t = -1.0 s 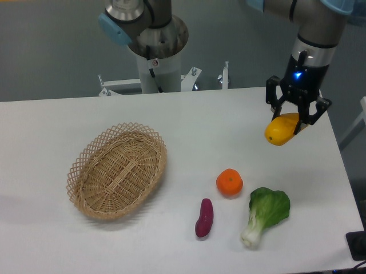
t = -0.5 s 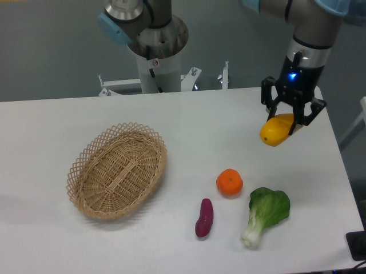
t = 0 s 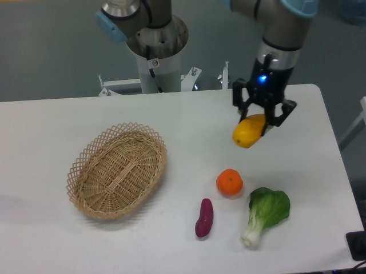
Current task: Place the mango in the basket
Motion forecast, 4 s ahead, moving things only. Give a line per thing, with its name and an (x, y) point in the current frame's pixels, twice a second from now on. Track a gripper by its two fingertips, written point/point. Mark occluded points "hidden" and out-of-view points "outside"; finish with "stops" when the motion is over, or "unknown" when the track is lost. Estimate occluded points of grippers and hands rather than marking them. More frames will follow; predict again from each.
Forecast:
yellow mango: (250, 131) (213, 149) (171, 160) (129, 171) (117, 172) (116, 172) (116, 173) stops
gripper: (263, 132)/(244, 122) (224, 151)/(204, 142) (174, 179)/(155, 171) (133, 176)/(117, 167) (121, 174)/(107, 165) (121, 176)/(107, 166) (122, 176)/(108, 166) (126, 178)/(103, 162) (175, 187)/(146, 174)

